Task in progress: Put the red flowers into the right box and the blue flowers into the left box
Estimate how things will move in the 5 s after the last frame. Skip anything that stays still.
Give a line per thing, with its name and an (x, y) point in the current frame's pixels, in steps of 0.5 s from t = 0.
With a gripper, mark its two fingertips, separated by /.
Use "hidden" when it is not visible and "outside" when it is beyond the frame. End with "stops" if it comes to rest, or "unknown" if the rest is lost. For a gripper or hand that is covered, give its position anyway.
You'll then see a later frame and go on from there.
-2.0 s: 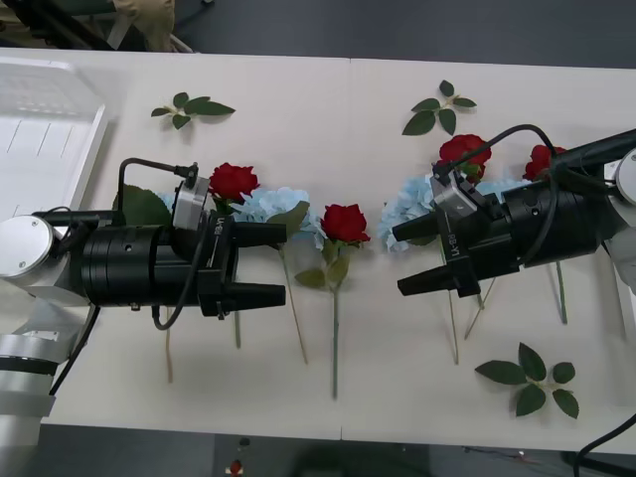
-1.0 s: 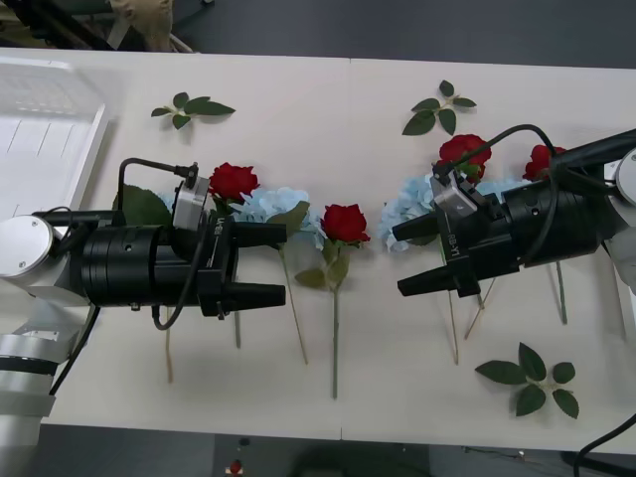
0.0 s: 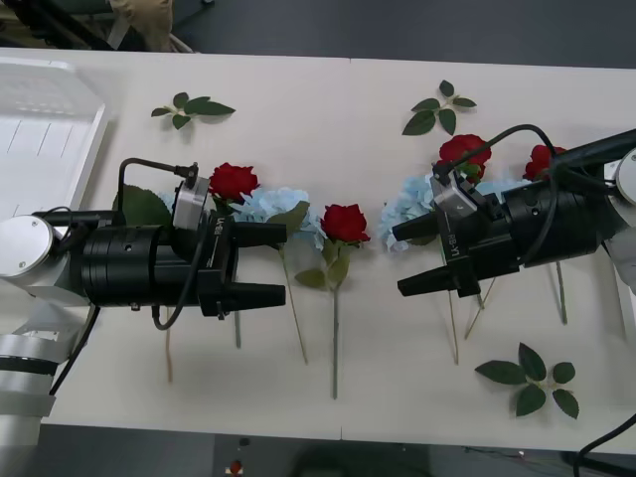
blue hydrangea: (165, 243) (165, 243) (165, 243) (165, 243) (165, 243) (166, 240) (165, 233) (158, 228) (118, 214) (70, 199) (22, 184)
robot's left gripper: (284, 291)/(286, 236) (284, 291)/(286, 236) (249, 282)/(253, 217) (166, 252)/(124, 270) (185, 251)/(135, 279) (184, 238)/(140, 268) (184, 242)/(153, 258) (165, 245)/(165, 245) (78, 189)/(77, 189) outside outside
robot's right gripper: (399, 283)/(394, 236) (400, 300)/(396, 255) (467, 253)/(474, 237) (558, 179)/(598, 191) (572, 172)/(612, 189) (544, 185)/(582, 199) (536, 199)/(549, 203) (542, 206)/(543, 206) (599, 157)/(599, 158) outside outside

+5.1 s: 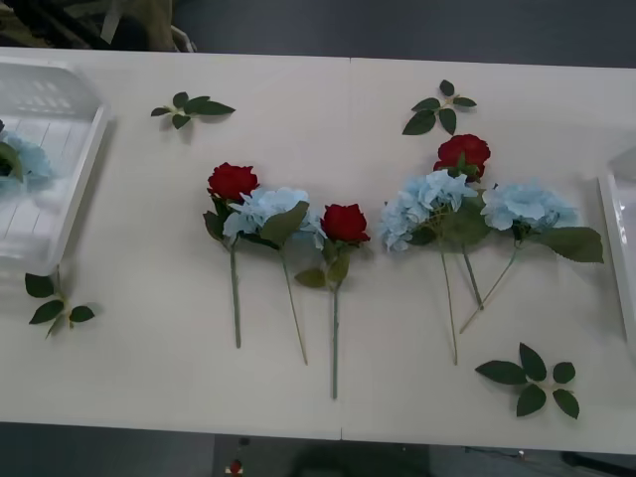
red rose: (232, 227) (232, 227) (232, 227) (209, 207) (181, 183) (153, 159) (282, 123) (411, 86) (460, 72) stops
blue hydrangea: (532, 235) (532, 235) (532, 235) (529, 232) (525, 228) (521, 225) (558, 208) (595, 191) (605, 188) (596, 197) (587, 211)
robot's left gripper: (2, 169)/outside (179, 154)/(130, 148) (236, 219)/(190, 206) (239, 228)/(204, 216) (226, 215)/(225, 215) (162, 150)/(161, 150) (295, 66)/(294, 66) (469, 78)/(468, 77) (477, 60)/(477, 60) (468, 60)/(468, 60) (468, 60)/(467, 60)
robot's right gripper: outside outside (603, 198)/outside (518, 264)/(557, 277) (481, 234)/(516, 252) (490, 226)/(520, 240) (512, 224)/(513, 224) (541, 205)/(541, 205) (605, 198)/(605, 198) (587, 213)/(588, 213) (605, 216)/(626, 224)

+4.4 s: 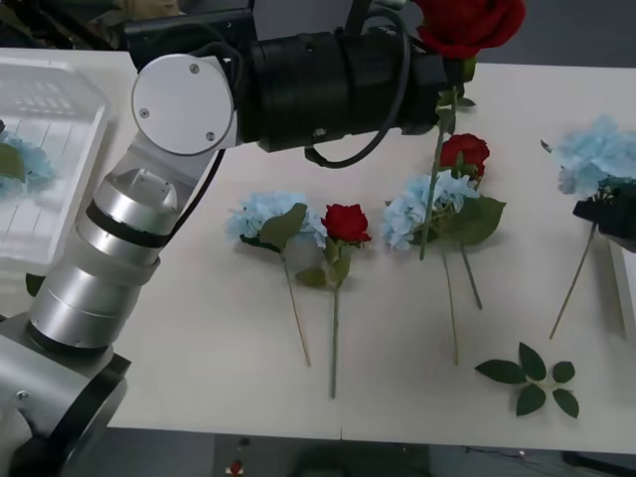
red rose: (458, 72) (456, 71) (455, 70) (454, 70) (454, 70) (454, 70) (454, 70) (454, 72) (490, 85) (615, 129) hidden
blue hydrangea: (598, 194) (589, 208) (579, 222) stops
robot's left gripper: (472, 60)/(471, 60) (468, 60)/(467, 60) (468, 60)/(467, 60) (468, 60)/(467, 60) (468, 60)/(467, 60) (468, 60)/(467, 60) (468, 60)/(467, 60) (476, 65)/(460, 56) (495, 80)/(441, 49) (313, 140)/(290, 141) (286, 296)/(244, 292)
robot's right gripper: (581, 208)/(581, 209) (611, 218)/(624, 223) (555, 212)/(585, 218) (542, 217)/(559, 196) (476, 189)/(492, 167) (411, 208)/(428, 184) (407, 209)/(410, 204) (406, 204)/(406, 204) (429, 225)/(430, 225) outside outside

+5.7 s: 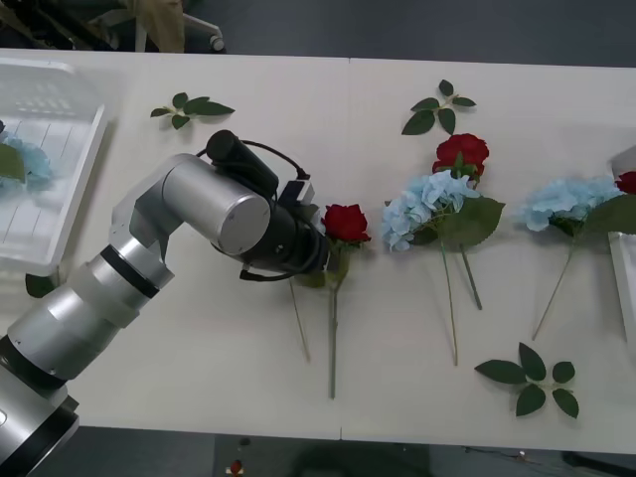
blue hydrangea: (279, 241) (283, 229) (284, 227) (219, 187) (3, 144) (20, 191) (22, 202) stops
blue hydrangea: (576, 226) (576, 226) (573, 225) (576, 223) (571, 201) (597, 152) (497, 113) (412, 69) (386, 58) (373, 56) (359, 55)
robot's left gripper: (335, 267)/(287, 259) (324, 252)/(280, 241) (294, 244)/(288, 242) (211, 204)/(211, 204) outside outside (50, 184)/(38, 139) (263, 211)/(257, 171) (353, 214)/(346, 182) (381, 194)/(381, 193) (380, 184)/(380, 184)
robot's right gripper: outside (591, 259)/(631, 265) (522, 259)/(559, 266) (563, 262)/(565, 262) (568, 239)/(568, 239) (596, 202)/(596, 202) (471, 162)/(471, 162) (368, 120)/(368, 120) (339, 120)/(339, 120) (339, 122)/(339, 122) (349, 120)/(349, 106)

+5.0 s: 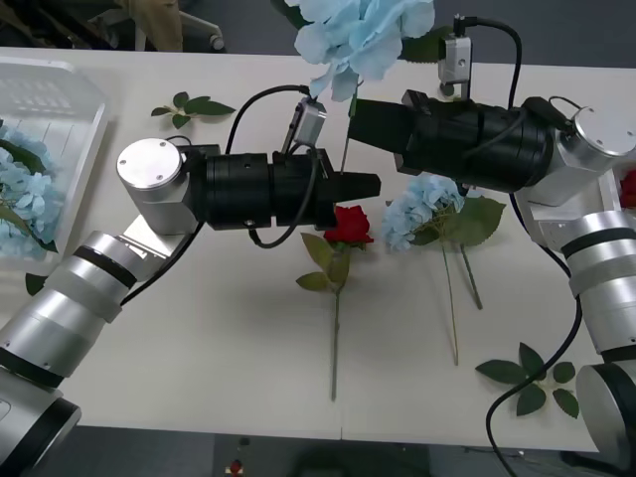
blue hydrangea: (441, 231) (441, 231) (441, 231) (441, 231) (441, 231) (441, 231) (443, 233) (444, 234) (488, 224) (543, 194) (534, 207)
red rose: (461, 194) (461, 194) (461, 194) (461, 194) (461, 194) (461, 194) (463, 197) (464, 199) (509, 174) (570, 137) (564, 162)
blue hydrangea: (359, 55) hidden hidden hidden (11, 142) (24, 133) (57, 125) (91, 117) (97, 115) stops
robot's left gripper: (380, 184)/(380, 184) (220, 198)/(220, 198) outside outside outside outside outside outside (184, 140)/(159, 97) (296, 183)/(258, 154) (333, 265)/(293, 234)
robot's right gripper: (349, 120)/(349, 106) (413, 169)/(403, 141) (488, 211)/(496, 211) (449, 161)/(476, 181) (468, 128)/(498, 161) (451, 162)/(486, 188) (432, 174)/(466, 194) (459, 190)/(460, 191) (491, 175)/(492, 175) (571, 120)/(571, 120) (559, 123)/(578, 131)

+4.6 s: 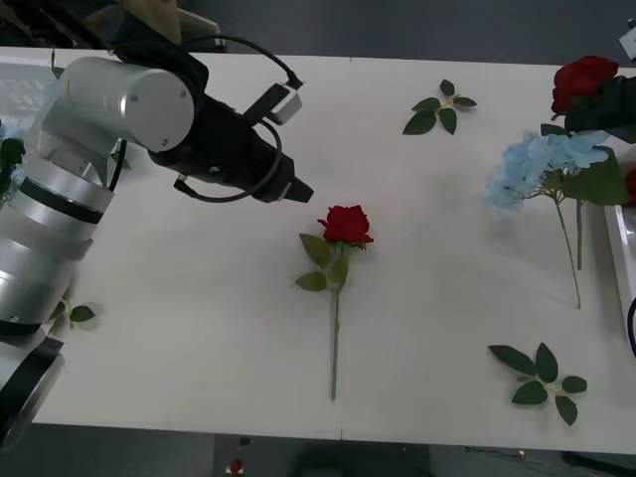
red rose: (336, 270) (336, 270) (336, 269) (336, 268) (326, 248) (321, 163) (375, 140) (426, 139) (434, 131) stops
blue hydrangea: (554, 187) (529, 213) stops
red rose: (582, 129) (559, 170) (559, 170) (559, 170) (559, 170) (556, 171) (560, 173) hidden hidden hidden hidden
robot's left gripper: (308, 194)/(270, 166) (340, 279)/(300, 247) (347, 303)/(312, 265) (351, 285)/(333, 263) (335, 249)/(335, 249) (322, 160)/(322, 159) (368, 164)/(367, 163) (429, 160)/(428, 159) stops
robot's right gripper: (570, 124)/(570, 124) (556, 123)/(581, 132) (562, 128)/(596, 136) (535, 159)/(578, 165) (524, 165)/(568, 169) (539, 177)/(562, 177) (538, 186)/(539, 186) outside outside outside outside

